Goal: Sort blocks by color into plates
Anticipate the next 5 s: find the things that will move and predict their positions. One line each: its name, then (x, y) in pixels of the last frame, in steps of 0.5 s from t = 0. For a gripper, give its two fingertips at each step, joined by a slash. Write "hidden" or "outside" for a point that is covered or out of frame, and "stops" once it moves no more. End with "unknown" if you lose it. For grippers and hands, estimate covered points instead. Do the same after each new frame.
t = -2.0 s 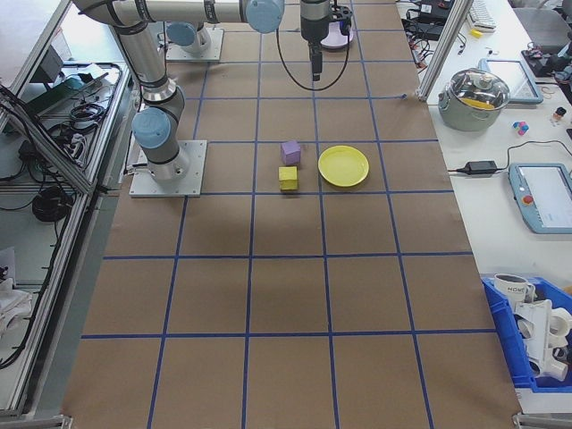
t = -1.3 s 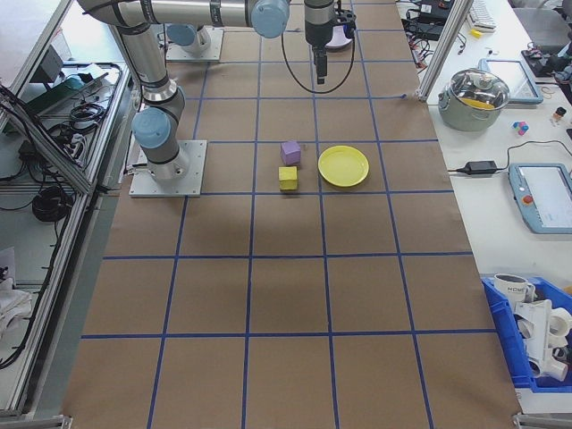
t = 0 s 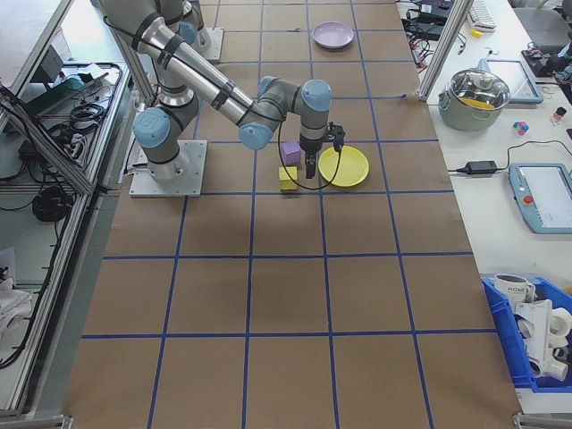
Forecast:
yellow block: (288, 178) (288, 178) (292, 177) (298, 175) (305, 174) (319, 170) (334, 167) (346, 164) stops
robot's right gripper: (309, 157)/(309, 177) (298, 164)/(298, 184) (290, 173)/(290, 187) (289, 177)/(289, 185) (309, 170)/(309, 180) (340, 160)/(341, 170) (344, 149)/(349, 168) (342, 145)/(347, 164) (325, 125)/(330, 143) (296, 131)/(303, 149) (286, 146)/(290, 156)

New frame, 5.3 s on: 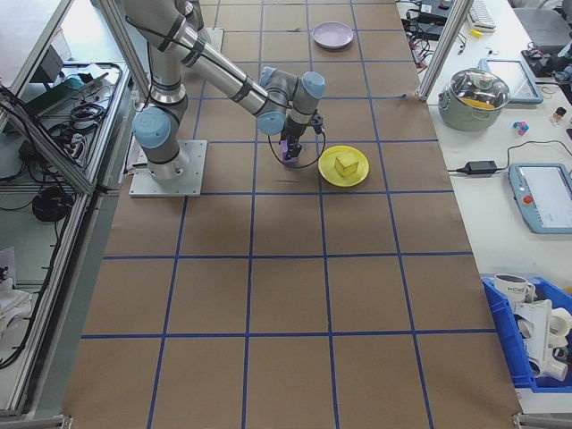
purple block: (290, 152) (295, 137) (295, 117) (293, 93) (291, 71) (291, 74) stops
robot's left gripper: outside outside outside outside outside outside (305, 1)/(310, 11) (295, 28)/(306, 40) (287, 45)/(297, 59) (288, 59)/(296, 73) (287, 66)/(295, 80)
robot's right gripper: (283, 150)/(286, 156) (290, 140)/(292, 147) (296, 108)/(296, 116) (291, 76)/(292, 86) (285, 61)/(287, 77) (288, 60)/(290, 76) (288, 65)/(289, 83) (295, 60)/(293, 79) stops

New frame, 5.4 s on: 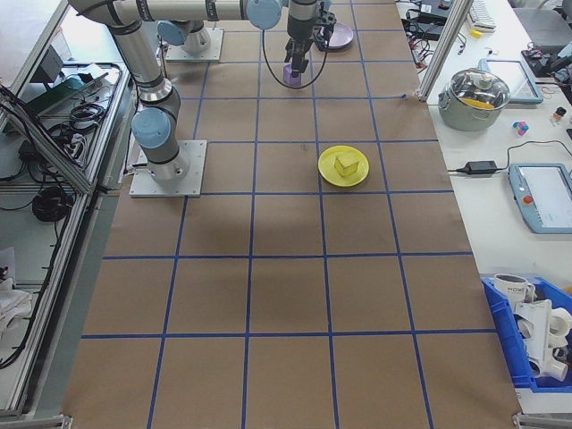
purple block: (292, 76) (294, 72) (297, 68) hidden hidden hidden hidden (339, 30) stops
robot's left gripper: (288, 65)/(295, 79) (292, 78)/(292, 78) (294, 77)/(294, 77) (305, 50)/(305, 50) (324, 18)/(324, 18) (336, 26)/(336, 26) (336, 20)/(336, 32) (334, 12)/(335, 24) outside/(329, 13) outside/(312, 4) outside/(306, 0)

